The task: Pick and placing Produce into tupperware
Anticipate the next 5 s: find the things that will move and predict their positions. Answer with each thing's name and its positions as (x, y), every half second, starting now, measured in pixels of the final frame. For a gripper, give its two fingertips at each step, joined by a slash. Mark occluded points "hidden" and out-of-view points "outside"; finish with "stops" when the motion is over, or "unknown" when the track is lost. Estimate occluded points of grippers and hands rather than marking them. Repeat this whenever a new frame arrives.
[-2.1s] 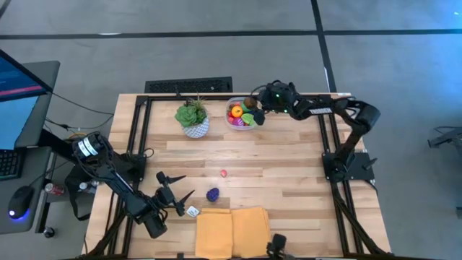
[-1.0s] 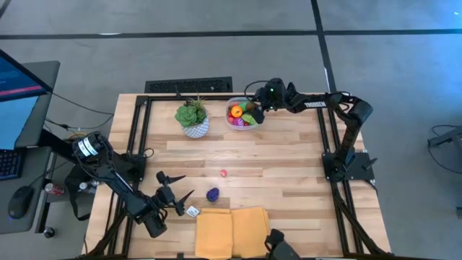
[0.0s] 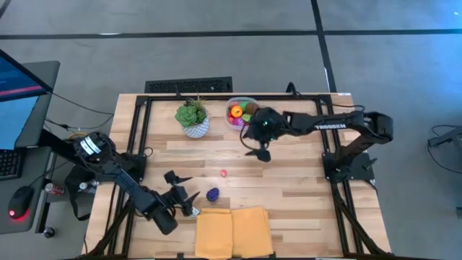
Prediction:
robot's left gripper: (193, 177)/(200, 191) (202, 186)/(206, 201) (207, 187)/(212, 199) (206, 179)/(214, 190) (208, 181)/(217, 194) (210, 184)/(218, 196) (210, 186)/(218, 198) stops
robot's right gripper: (246, 154)/(243, 137) (252, 166)/(246, 147) (266, 166)/(264, 146) (278, 171)/(278, 151) (282, 177)/(283, 156) (286, 184)/(287, 163) stops

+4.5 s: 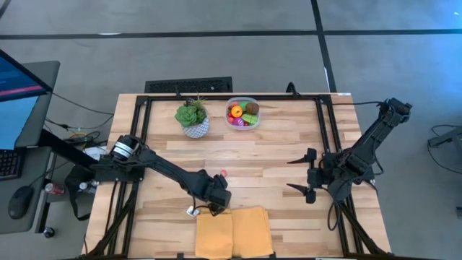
robot's left gripper: (210, 188)/(216, 200) (211, 189)/(216, 199) (211, 188)/(216, 198) (216, 181)/(220, 191) (225, 162)/(227, 172) (233, 140)/(234, 150) (240, 118)/(242, 128) (239, 109)/(241, 118) (238, 111)/(239, 120) (233, 109)/(236, 118) (233, 111)/(236, 120)

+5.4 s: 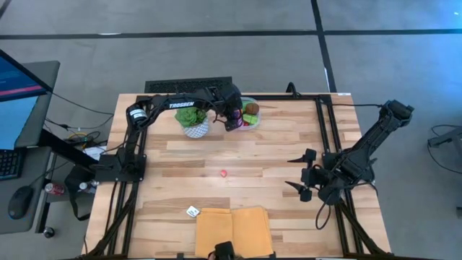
robot's left gripper: (233, 110)/(236, 121) (237, 105)/(241, 117) (231, 126)/(231, 141) (231, 147)/(230, 162) (216, 149)/(218, 164) (212, 157)/(214, 172) (218, 163)/(220, 177) (225, 167)/(227, 180) (225, 167)/(227, 179) (225, 169)/(226, 176) (226, 170)/(226, 175)

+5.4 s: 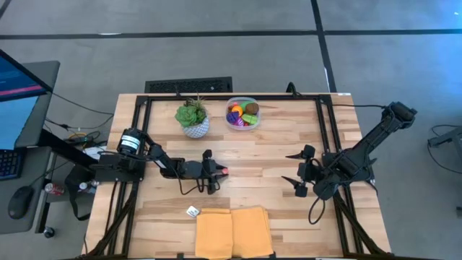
small pink toy fruit: (224, 171) (237, 162) (250, 154) (258, 136) (256, 127) (253, 117) (252, 110) (251, 108) (250, 110) (251, 110) hidden
robot's left gripper: (228, 169)/(228, 174) (237, 163)/(238, 169) (253, 152)/(254, 157) (261, 134)/(263, 139) (260, 122)/(263, 127) (253, 114)/(256, 118) (254, 109)/(258, 112) (252, 106)/(254, 110) (250, 108)/(252, 113) (250, 106)/(251, 111) (253, 110)/(254, 115)

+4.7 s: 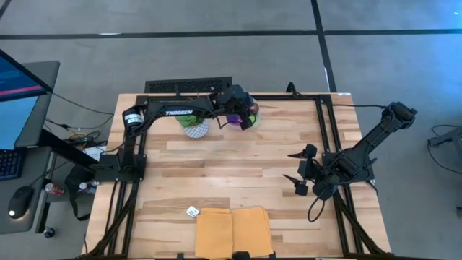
small pink toy fruit: (252, 110) hidden hidden hidden hidden hidden (249, 123) hidden (249, 123) stops
robot's left gripper: (252, 105)/(254, 110) (251, 110)/(252, 115) (255, 112)/(256, 117) (254, 116)/(255, 121) (252, 113)/(254, 119) (256, 111)/(258, 120) (269, 118)/(268, 128) (260, 131)/(259, 141) (257, 136)/(253, 146) (231, 134)/(227, 146) (196, 141)/(194, 153)
robot's right gripper: (283, 175)/(288, 156) (283, 174)/(288, 155) (283, 175)/(288, 155) (283, 174)/(288, 155) (283, 170)/(288, 152) (282, 170)/(288, 152) (280, 172)/(285, 153) (272, 168)/(273, 149) (276, 148)/(282, 129) (281, 152)/(284, 132) (282, 151)/(285, 131)

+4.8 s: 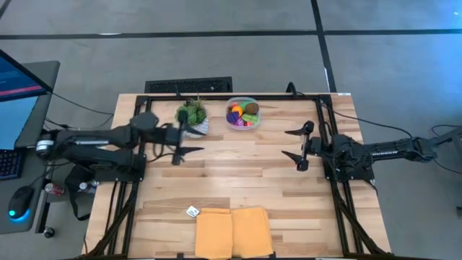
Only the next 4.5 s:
robot's left gripper: (207, 135)/(205, 147) (188, 141)/(187, 153) (187, 142)/(187, 154) (180, 145)/(181, 157) (175, 150)/(174, 163) (169, 150)/(168, 162) (171, 154)/(170, 166) (166, 158)/(166, 170) (167, 149)/(168, 161) (176, 153)/(175, 165)

